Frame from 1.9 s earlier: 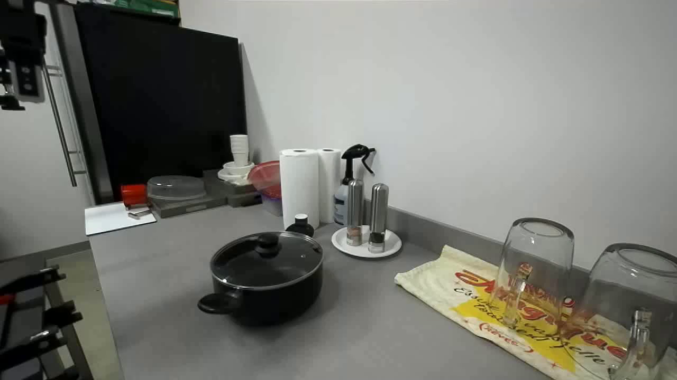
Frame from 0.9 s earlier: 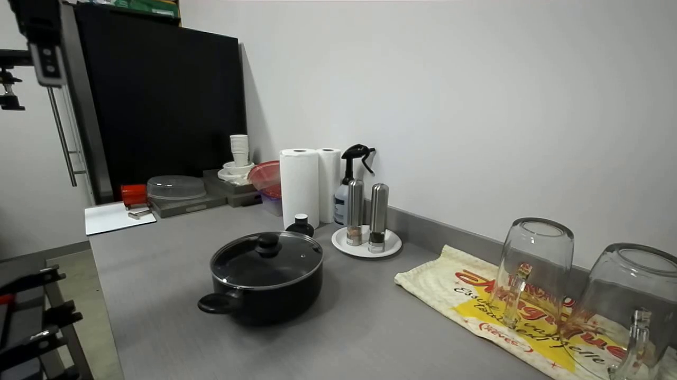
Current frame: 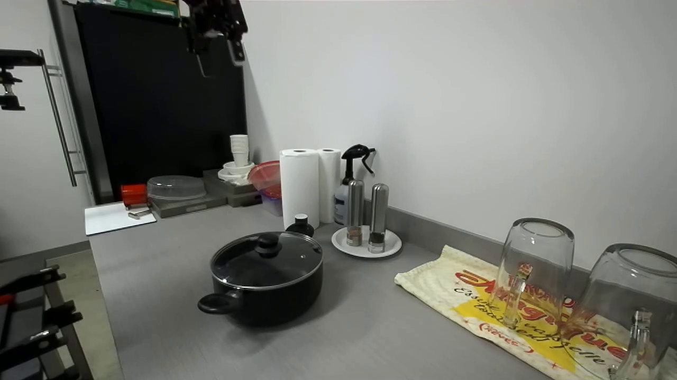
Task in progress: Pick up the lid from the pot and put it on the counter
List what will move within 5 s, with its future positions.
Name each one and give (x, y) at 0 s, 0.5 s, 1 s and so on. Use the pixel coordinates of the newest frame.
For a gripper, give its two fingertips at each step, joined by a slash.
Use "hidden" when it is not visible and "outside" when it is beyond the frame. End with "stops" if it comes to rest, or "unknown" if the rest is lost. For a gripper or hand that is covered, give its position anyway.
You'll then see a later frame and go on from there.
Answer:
gripper: (241, 66)/(214, 77) (270, 163)/(241, 160) (279, 195)/(252, 187) (281, 213)/(256, 203) (268, 237)/(244, 224) (274, 231)/(250, 220) (279, 242)/(255, 231) (282, 248)/(260, 237) stops

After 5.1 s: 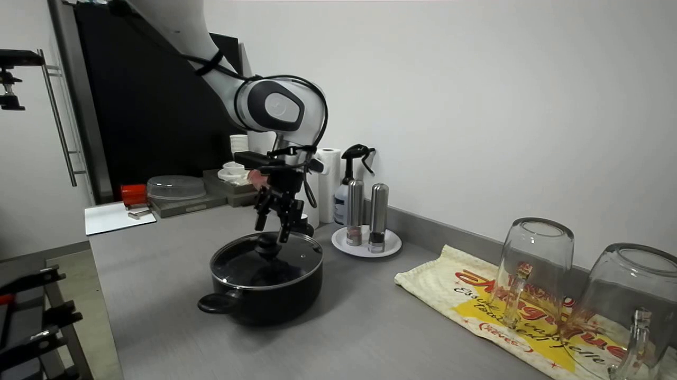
glass pot lid with black knob: (267, 259) (267, 257) (267, 256) (263, 241) (253, 199) (243, 157) (236, 146) (234, 182) (232, 218) (228, 222) (222, 236)
gripper: (280, 245)/(260, 233) (273, 251)/(257, 241) (272, 248)/(261, 241) (279, 233)/(267, 227) (280, 160)/(267, 160) (252, 120)/(238, 123) (243, 134)/(229, 138) (242, 194)/(228, 196) (240, 208)/(226, 209) (235, 210)/(222, 210) (229, 227)/(217, 226)

